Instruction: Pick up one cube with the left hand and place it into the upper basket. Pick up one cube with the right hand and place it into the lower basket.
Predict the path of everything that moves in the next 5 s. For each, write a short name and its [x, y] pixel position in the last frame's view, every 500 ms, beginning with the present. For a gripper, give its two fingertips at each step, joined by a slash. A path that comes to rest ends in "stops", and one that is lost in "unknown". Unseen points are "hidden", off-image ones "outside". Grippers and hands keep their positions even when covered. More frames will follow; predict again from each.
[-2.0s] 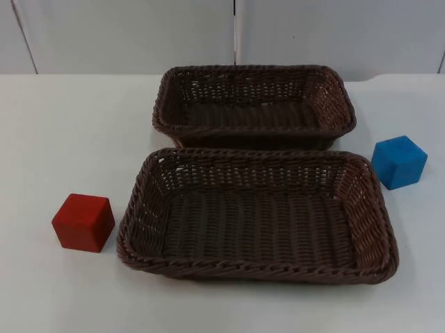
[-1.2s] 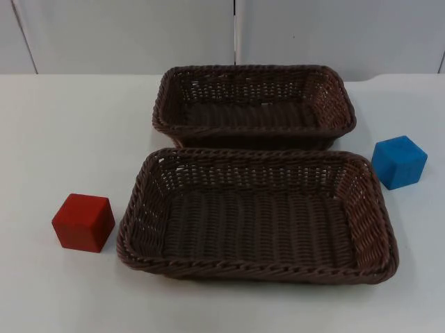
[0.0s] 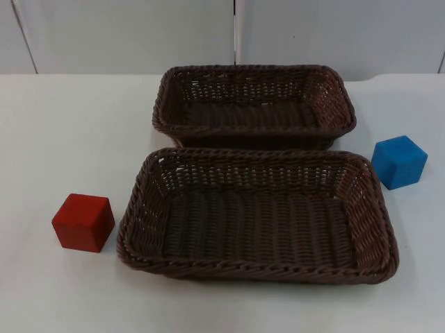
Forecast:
red cube: [83, 223] [83, 223] [83, 223] [83, 223] [83, 223] [82, 219] [79, 208] [69, 174] [43, 71] [42, 64] [60, 60]
robot's left gripper: outside outside/[13, 89] [0, 134]/[70, 134] [20, 180]/[84, 181] [31, 207]/[92, 208] [46, 222]/[103, 223] [53, 230]/[108, 231] [56, 174]/[88, 174] [27, 75]/[64, 75] [27, 76]/[65, 75] [38, 51]/[74, 49]

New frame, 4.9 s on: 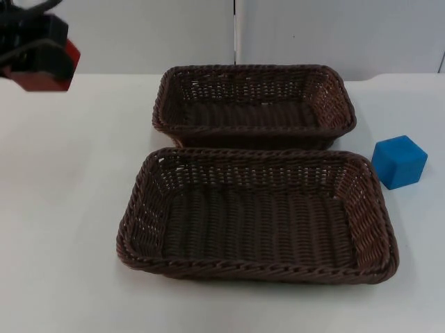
red cube: [44, 61] [125, 57] [206, 53] [233, 83] [239, 104] [239, 109] stops
robot's left gripper: [33, 64]/[70, 63] [85, 40]/[116, 37] [197, 52]/[223, 53] [231, 84]/[254, 86] [227, 107]/[249, 111] [222, 95]/[262, 101] outside outside outside outside [110, 10]/[175, 14]

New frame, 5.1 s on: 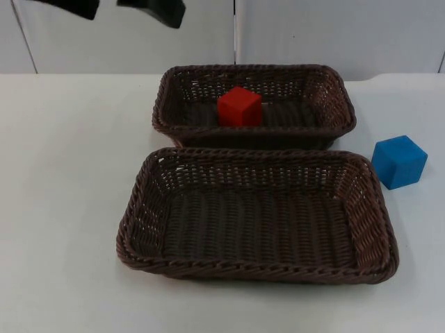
robot's left gripper: [97, 15]/[164, 20] [19, 29]/[98, 33] outside/[54, 57] outside/[47, 73] outside/[47, 75] stops
robot's right gripper: outside outside outside outside outside outside outside outside [438, 90]/outside [395, 123]/outside [367, 172]/[414, 163]

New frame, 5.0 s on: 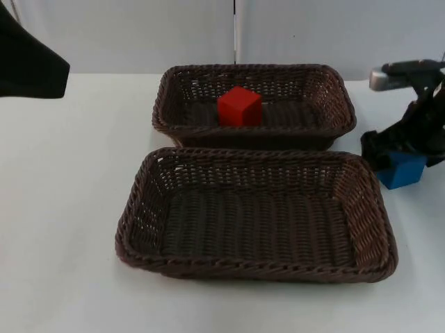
blue cube: [399, 162] [405, 139] [416, 110] [433, 74] [438, 56] [397, 70] [324, 94] [298, 104] [282, 143] [274, 195] [276, 219]
robot's right gripper: [367, 172]/[414, 163] [375, 163]/[400, 158] [401, 79]/[430, 74] [421, 39]/outside [423, 55]/outside [361, 73]/[389, 64] [288, 103]/[315, 88] [271, 96]/[298, 81] [256, 149]/[282, 133] [252, 205]/[275, 188] [250, 224]/[279, 202]

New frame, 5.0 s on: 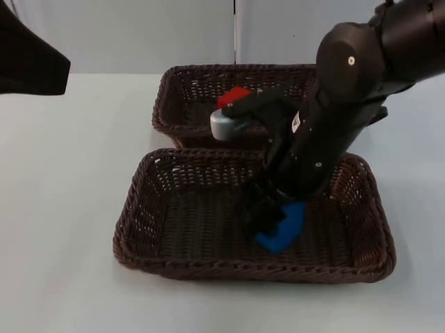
robot's left gripper: outside/[47, 75] outside/[47, 75] outside/[47, 75] outside/[47, 75] outside/[47, 75] outside outside outside outside outside outside
robot's right gripper: [251, 224]/[279, 203] [247, 149]/[281, 127] [274, 21]/[316, 3] [288, 21]/[329, 3] [343, 6]/outside [444, 5]/outside outside outside outside outside outside

